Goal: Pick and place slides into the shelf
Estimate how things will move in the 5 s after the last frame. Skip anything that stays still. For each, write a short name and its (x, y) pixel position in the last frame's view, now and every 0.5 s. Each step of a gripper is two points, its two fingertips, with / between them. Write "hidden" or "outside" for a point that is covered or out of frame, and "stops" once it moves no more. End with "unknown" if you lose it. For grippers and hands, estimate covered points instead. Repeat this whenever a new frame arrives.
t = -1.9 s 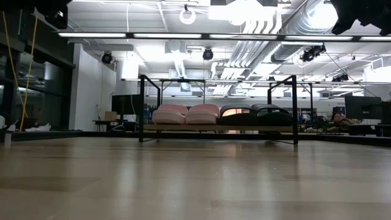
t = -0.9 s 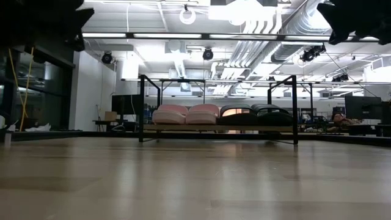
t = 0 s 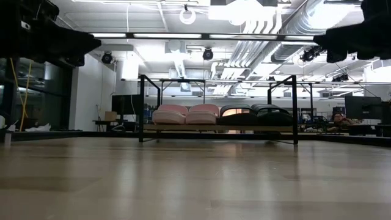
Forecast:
robot's left gripper: (100, 42)/(94, 38) (100, 51)/(94, 48) (98, 49)/(97, 49) (98, 49)/(97, 49) (98, 49)/(97, 49) (99, 57)/(99, 57) stops
robot's right gripper: (323, 34)/(312, 39) (319, 45)/(309, 49) (315, 47)/(313, 48) (314, 48)/(314, 48) (314, 48)/(314, 48) (309, 57)/(309, 57) stops

